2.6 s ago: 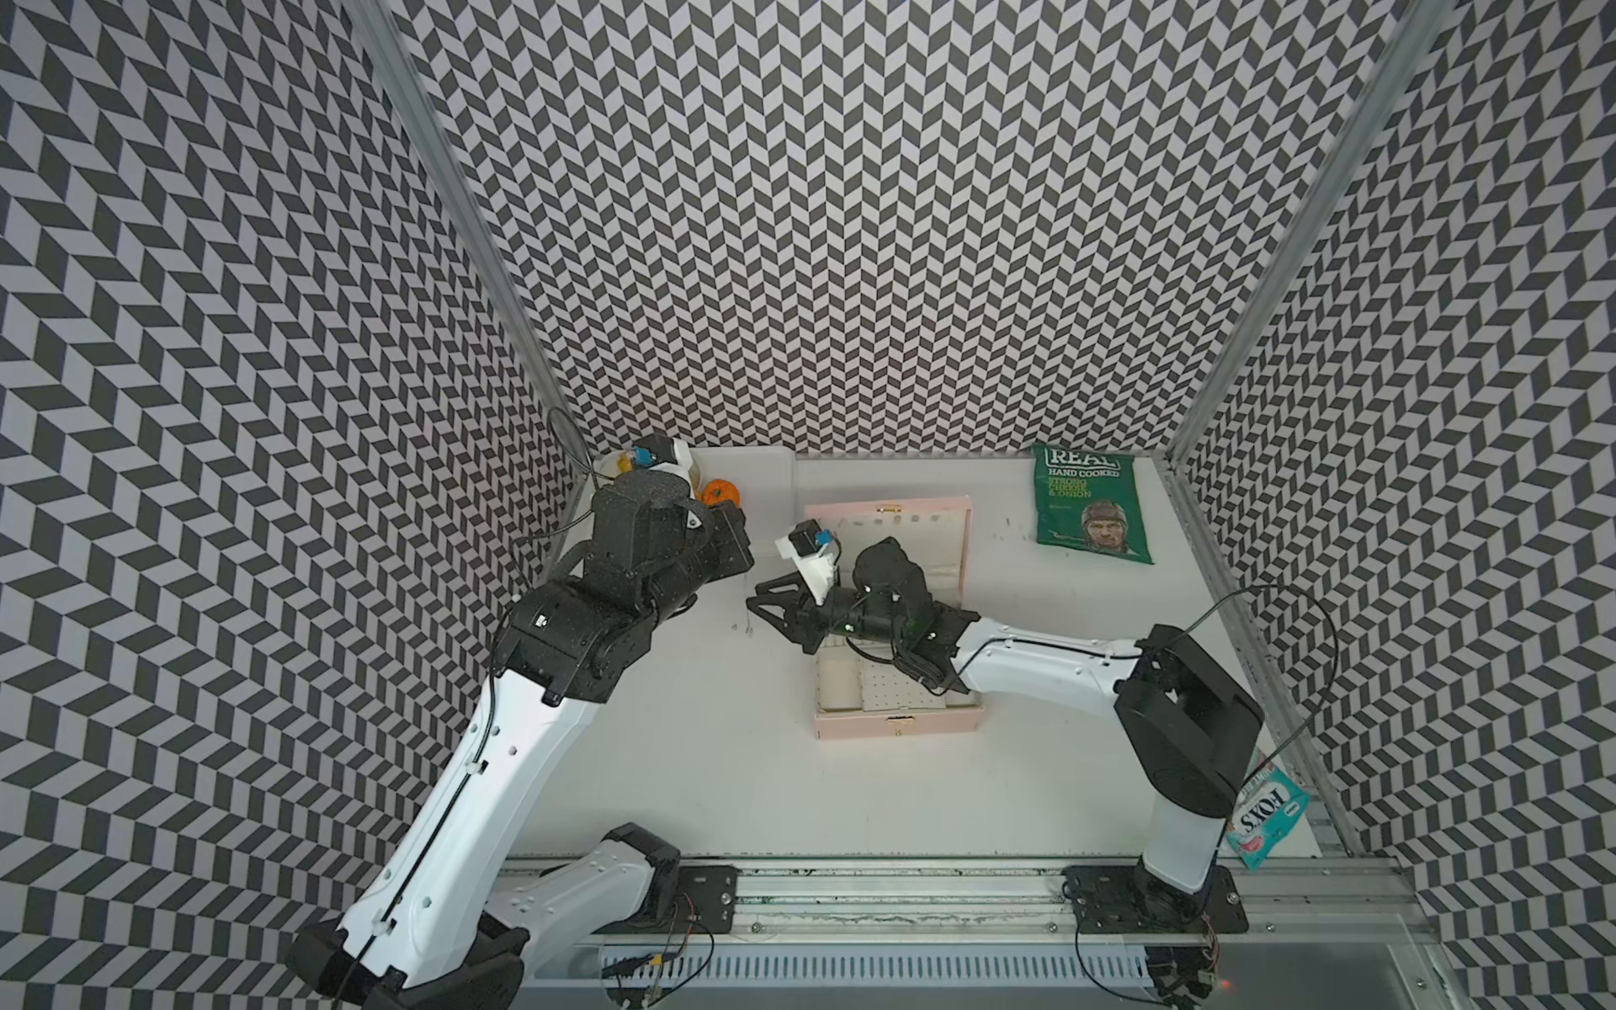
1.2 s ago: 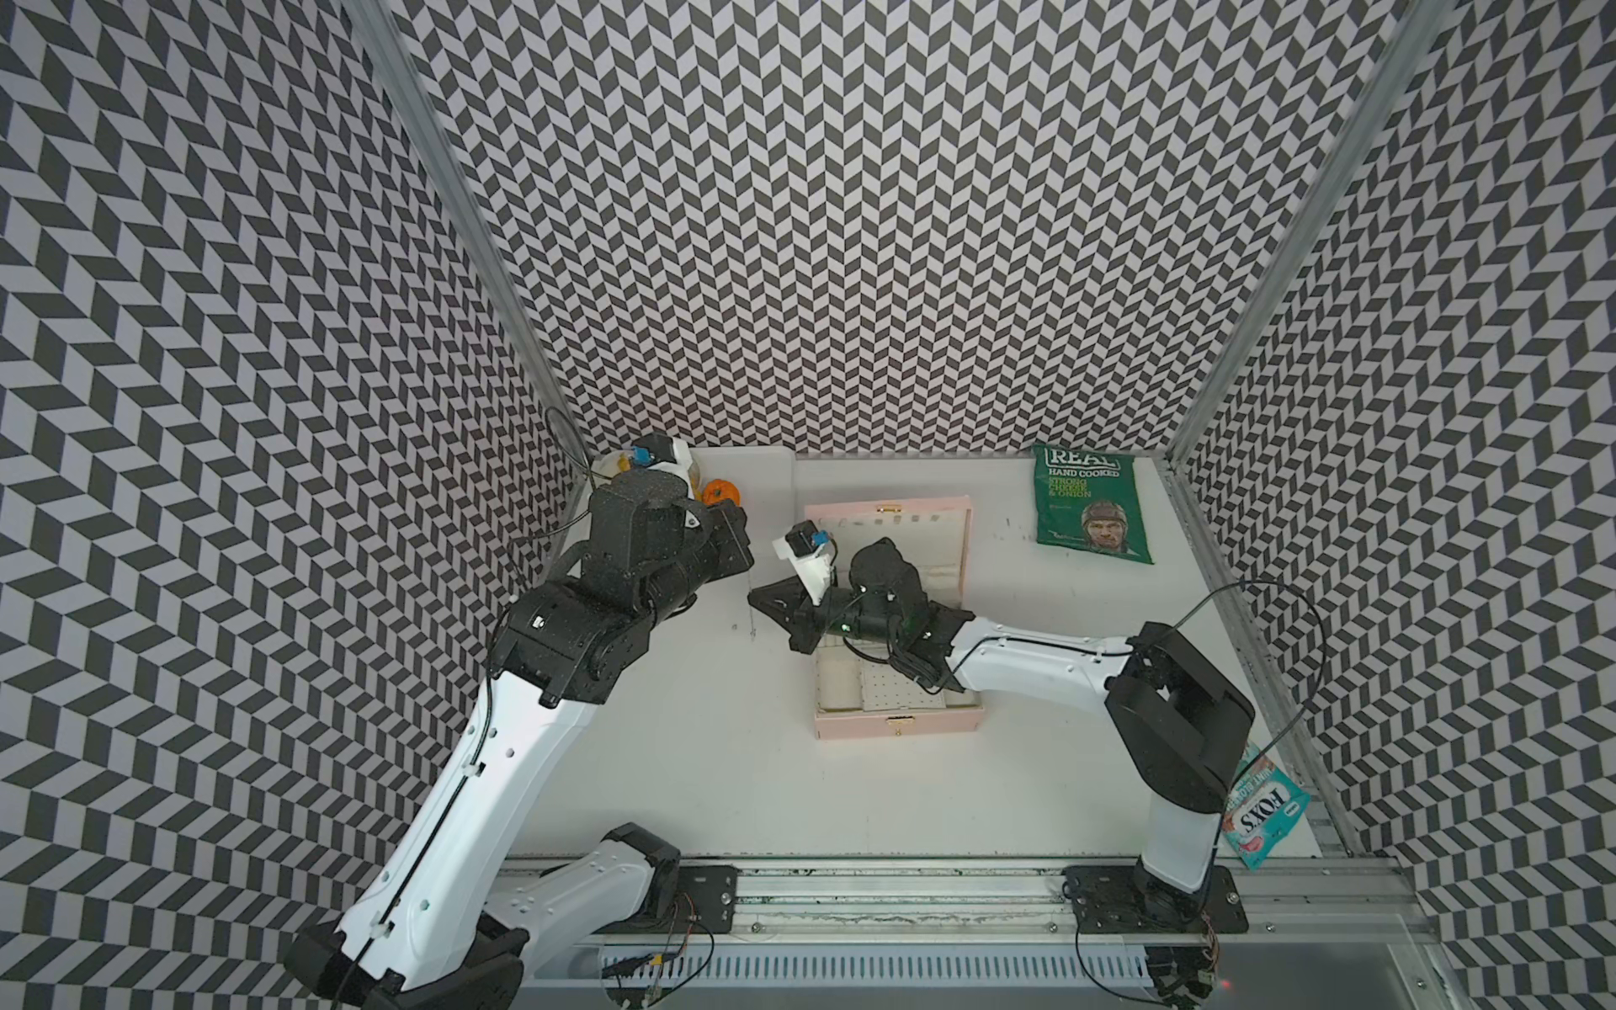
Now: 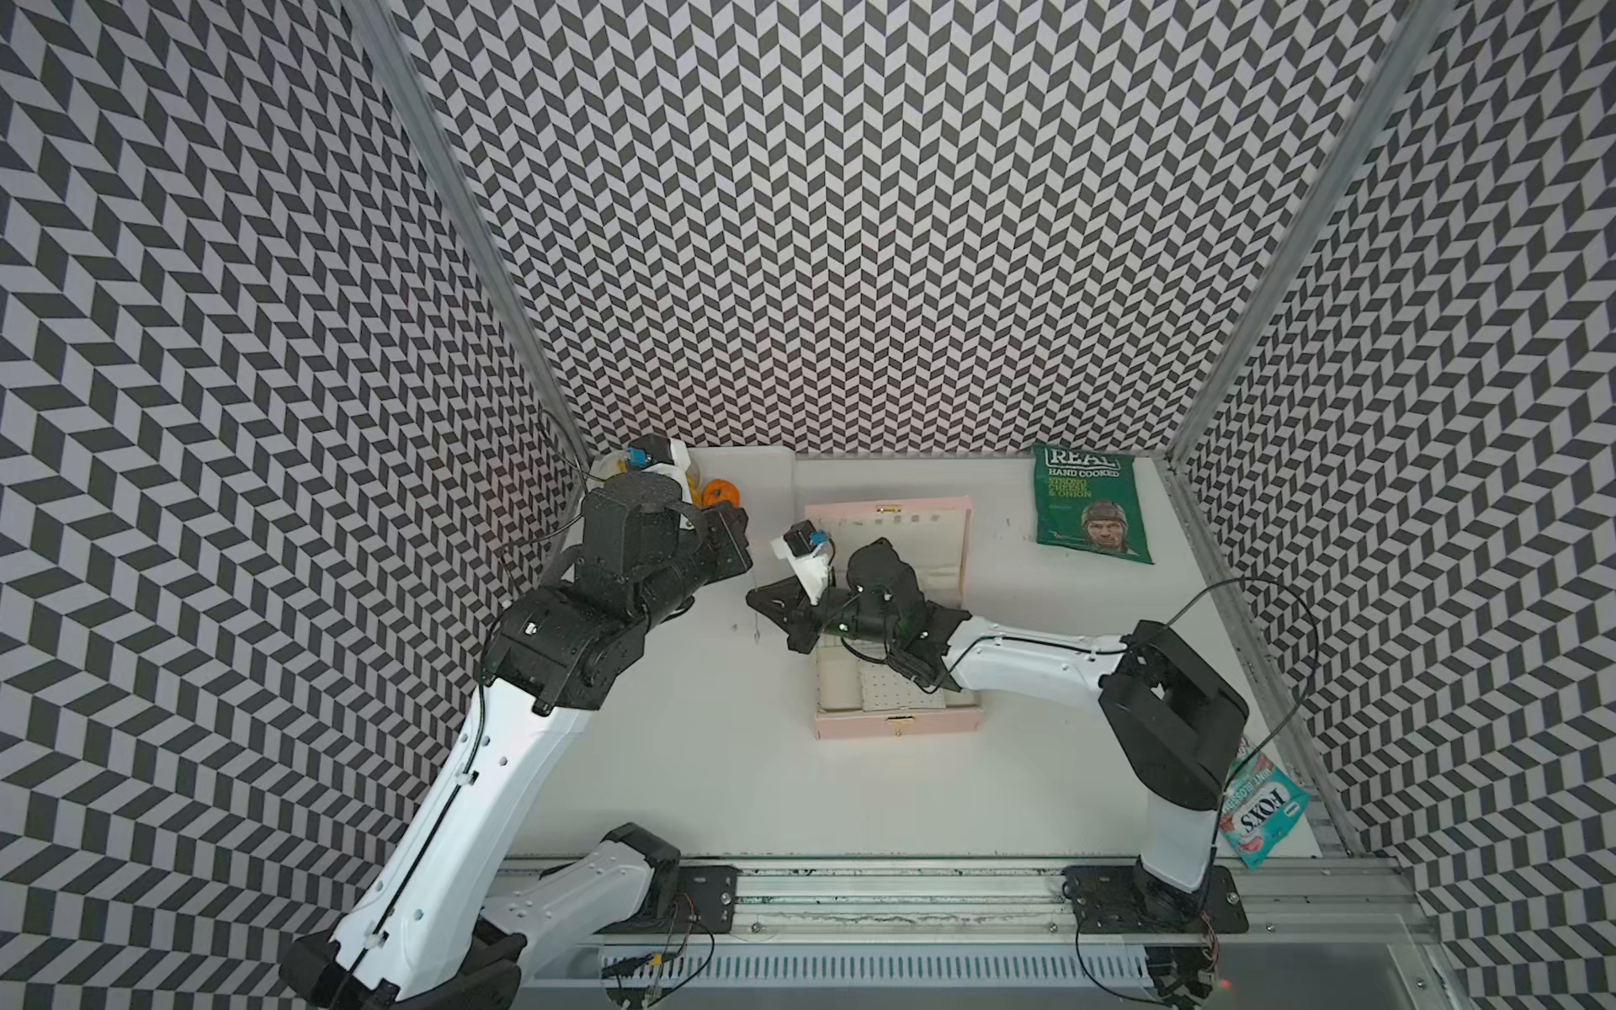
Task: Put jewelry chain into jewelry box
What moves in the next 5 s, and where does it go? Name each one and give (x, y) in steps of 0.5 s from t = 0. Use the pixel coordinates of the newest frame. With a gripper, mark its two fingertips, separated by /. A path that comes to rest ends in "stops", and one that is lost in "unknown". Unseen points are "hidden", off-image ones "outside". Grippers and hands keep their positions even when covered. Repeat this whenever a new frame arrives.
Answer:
thin silver jewelry chain: (755, 609) (773, 621) (821, 614) (853, 599) (885, 584) (895, 579) stops
robot's left gripper: (741, 517)/(743, 516) (731, 556)/(733, 555) (795, 593)/(797, 592) (818, 575)/(830, 563) (824, 555)/(831, 540) (850, 557)/(856, 542) (854, 541)/(859, 525) stops
robot's right gripper: (747, 599)/(748, 597) (772, 610)/(774, 609) (834, 615)/(835, 614) (881, 600)/(883, 599) (927, 593)/(929, 592) stops

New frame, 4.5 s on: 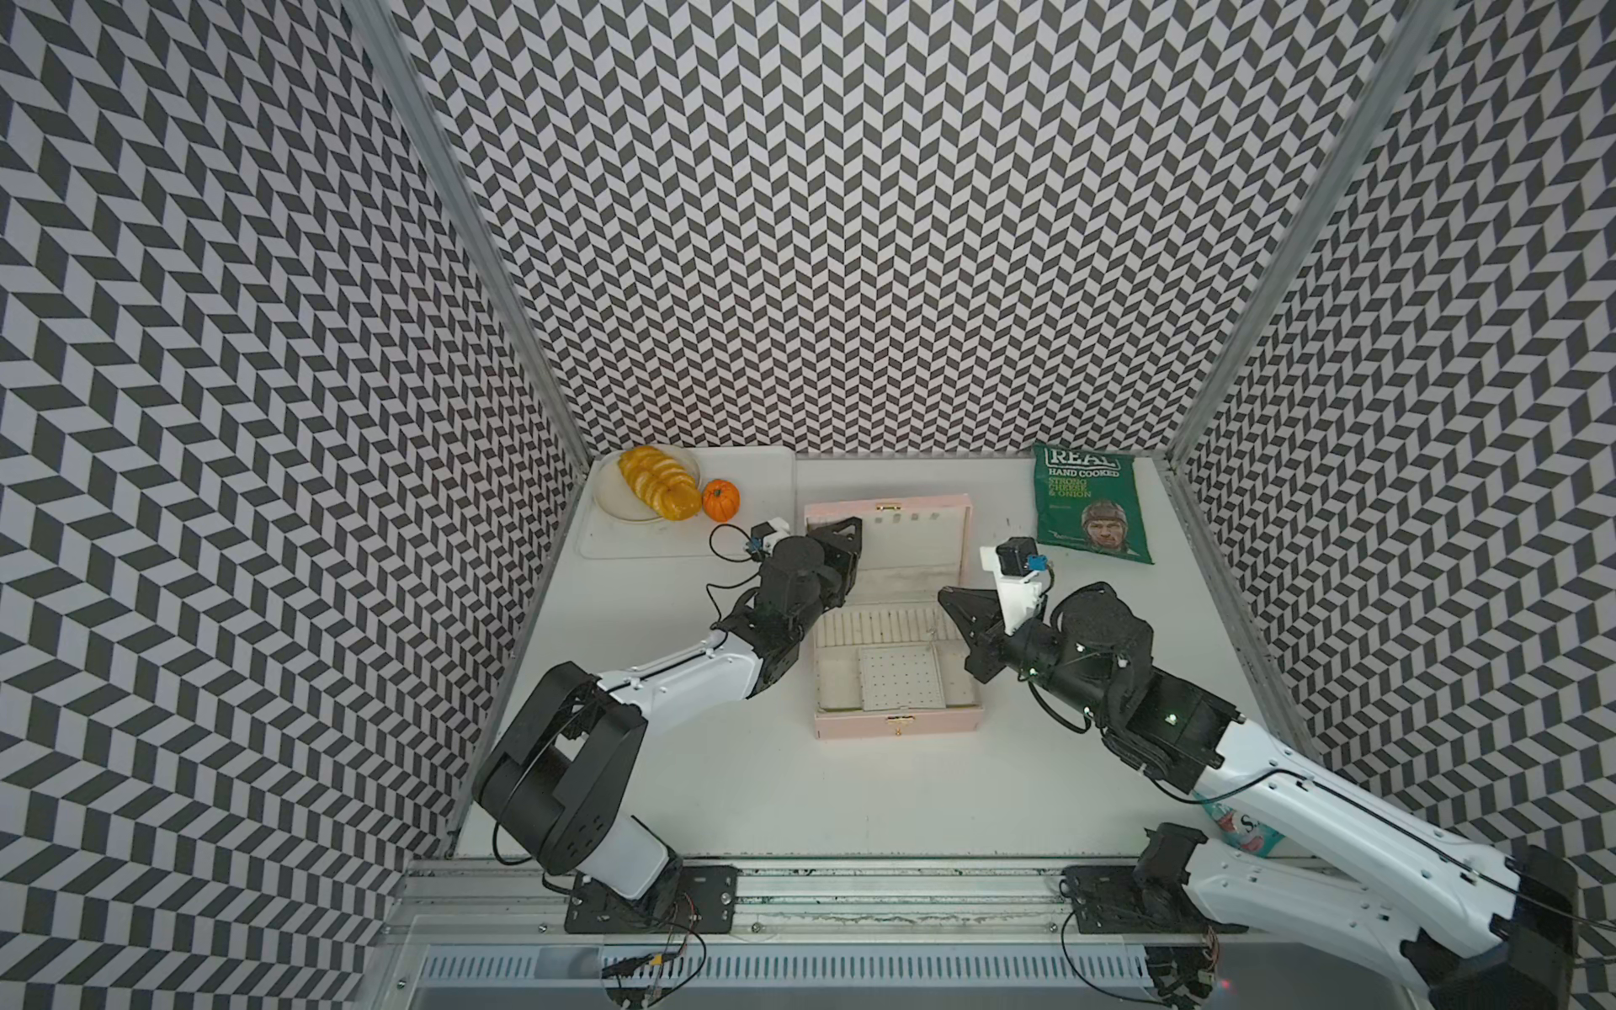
robot's left gripper: (856, 538)/(859, 522) (856, 540)/(858, 524) (856, 541)/(858, 525) (855, 536)/(868, 518) (833, 533)/(854, 530) (853, 581)/(868, 589) (882, 586)/(892, 593) stops
robot's right gripper: (941, 594)/(942, 593) (939, 595)/(941, 594) (936, 597)/(938, 596) (928, 596)/(930, 595) (900, 576)/(901, 575) stops

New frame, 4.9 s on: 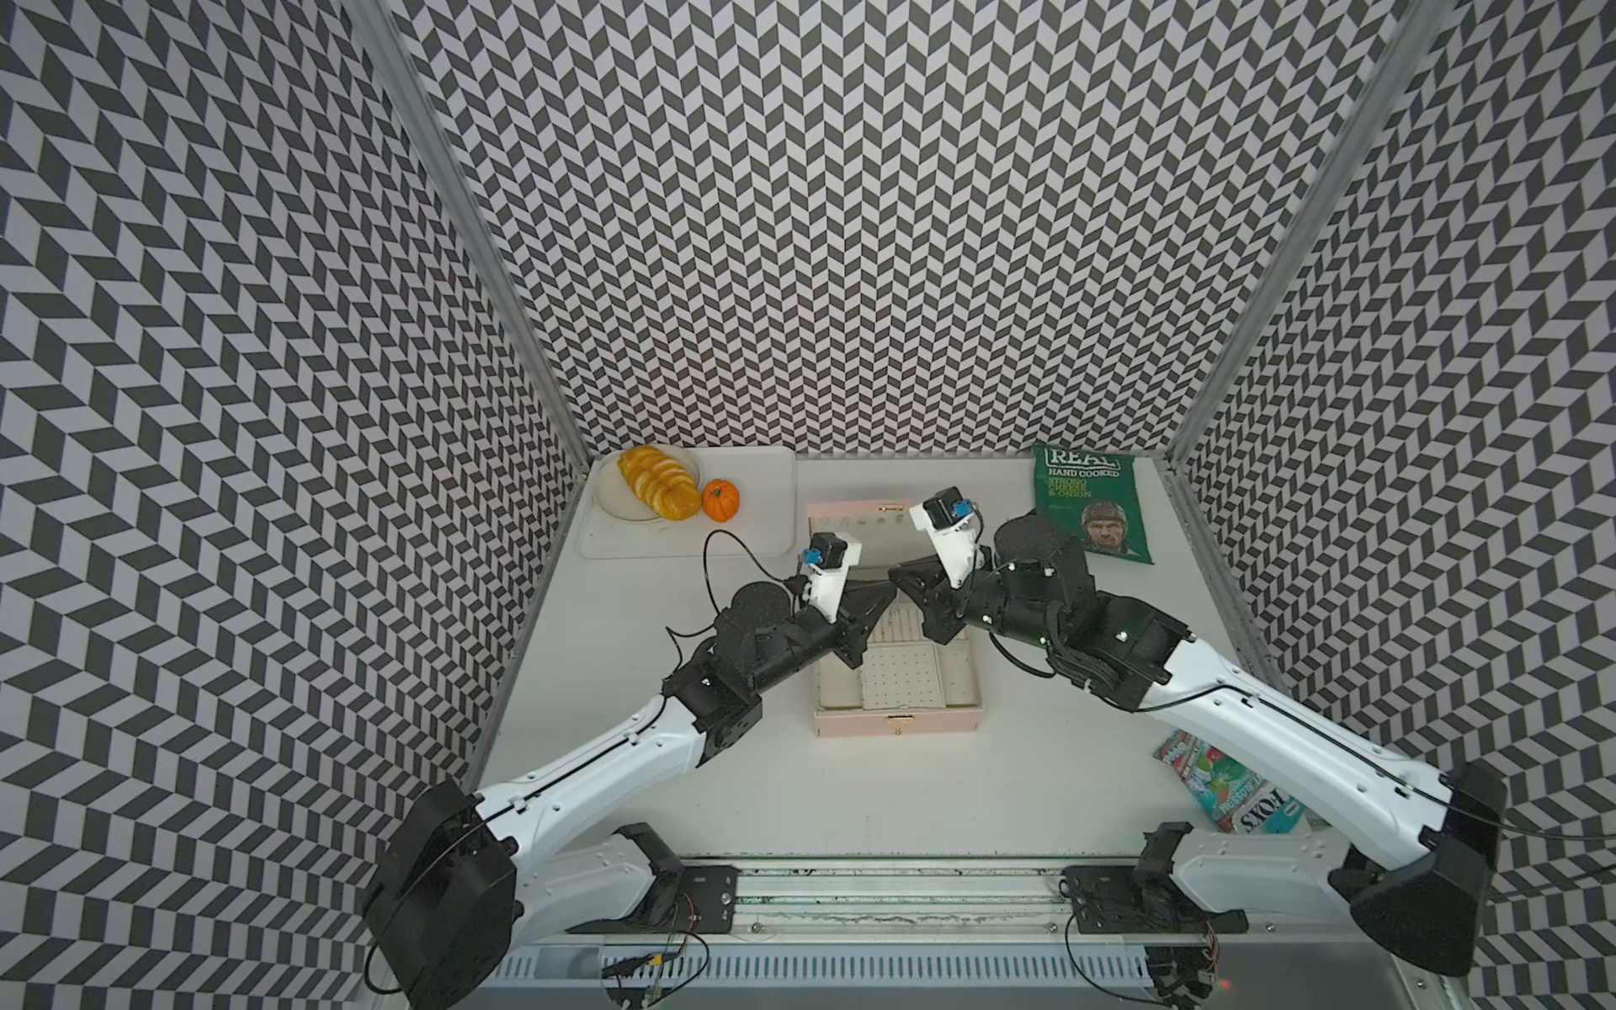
thin silver jewelry chain: (891, 598) (891, 598) (887, 594) (873, 585) (865, 566) (864, 549) stops
robot's left gripper: (891, 585)/(897, 590) (892, 583)/(894, 585) (880, 580)/(882, 582) (859, 567)/(862, 568) (851, 544)/(853, 544) (849, 527)/(851, 527) (849, 523)/(851, 524) (848, 523)/(850, 523) (846, 518)/(849, 519) (848, 525)/(851, 525) (853, 531)/(856, 531)
robot's right gripper: (892, 573)/(894, 571) (891, 573)/(893, 572) (891, 575)/(893, 574) (874, 564)/(876, 563) (864, 545)/(866, 544) (866, 523)/(868, 522) stops

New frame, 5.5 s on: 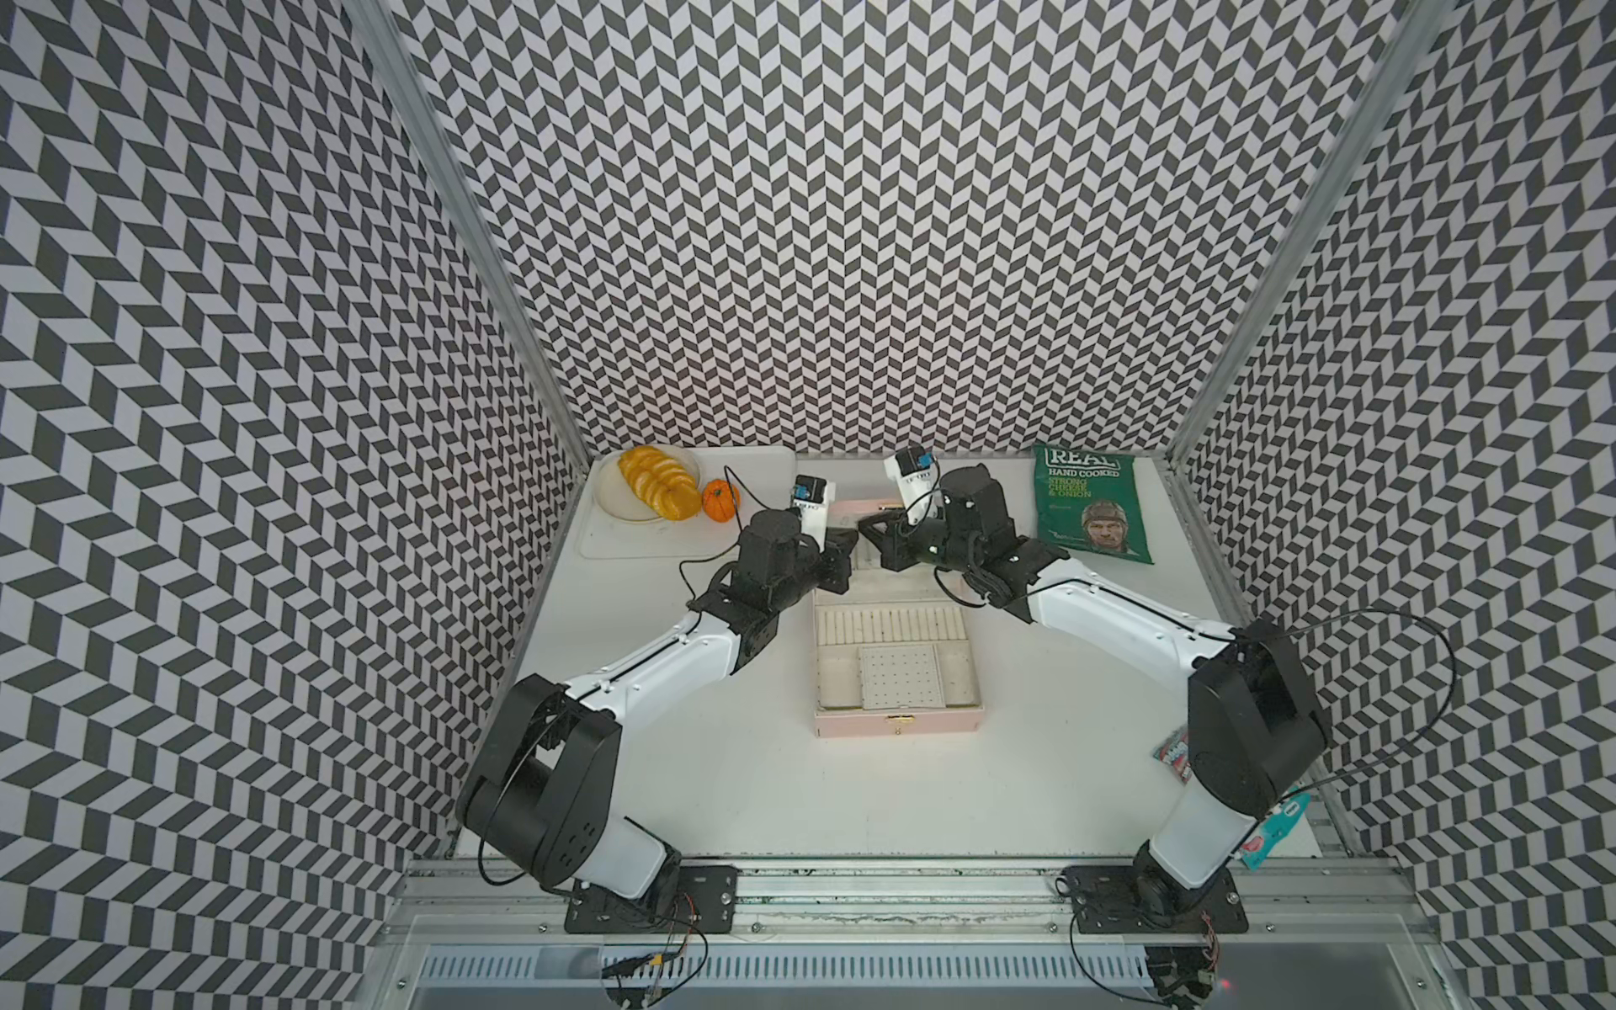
robot's left gripper: (855, 535)/(857, 536) (854, 536)/(856, 536) (854, 536)/(856, 536) (854, 536)/(856, 537) (854, 544)/(856, 544) (854, 551)/(855, 552) (854, 553)/(859, 554) (831, 541)/(853, 545) (757, 561)/(820, 568) (741, 576)/(806, 581) (742, 578)/(806, 583)
robot's right gripper: (860, 525)/(861, 524) (864, 524)/(865, 523) (864, 528)/(867, 528) (863, 532)/(872, 530) (870, 523)/(881, 521) (872, 522)/(883, 520) (875, 521)/(887, 518) (870, 506)/(887, 499) (835, 501)/(867, 465) (846, 521)/(875, 481) (855, 525)/(882, 486)

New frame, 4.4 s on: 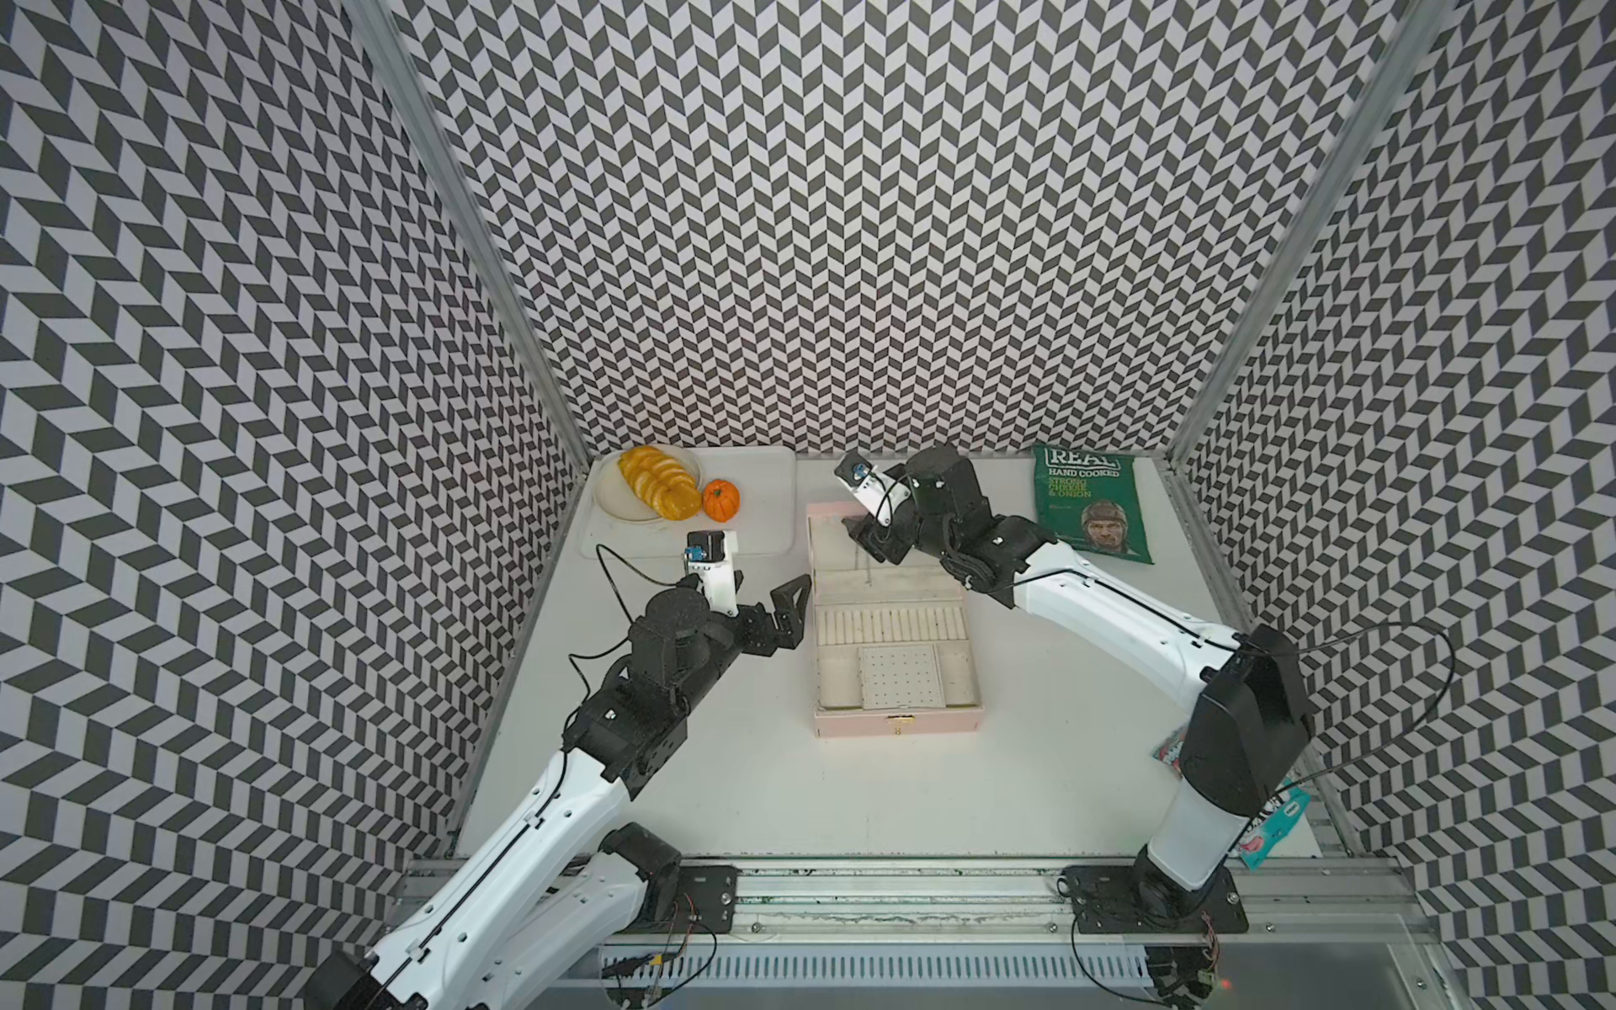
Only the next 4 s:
robot's left gripper: (741, 575)/(806, 580) (742, 578)/(806, 583) (742, 580)/(806, 586) (742, 580)/(806, 586) (746, 582)/(810, 587) (710, 568)/(776, 557) (620, 596)/(682, 572) (627, 603)/(691, 588) (631, 587)/(696, 575)
robot's right gripper: (845, 521)/(874, 481) (853, 527)/(881, 486) (861, 519)/(880, 490) (863, 512)/(878, 491) (876, 519)/(909, 484) (963, 534)/(1034, 505) (1054, 570)/(1123, 574) (1068, 564)/(1136, 571) (1063, 577)/(1127, 578)

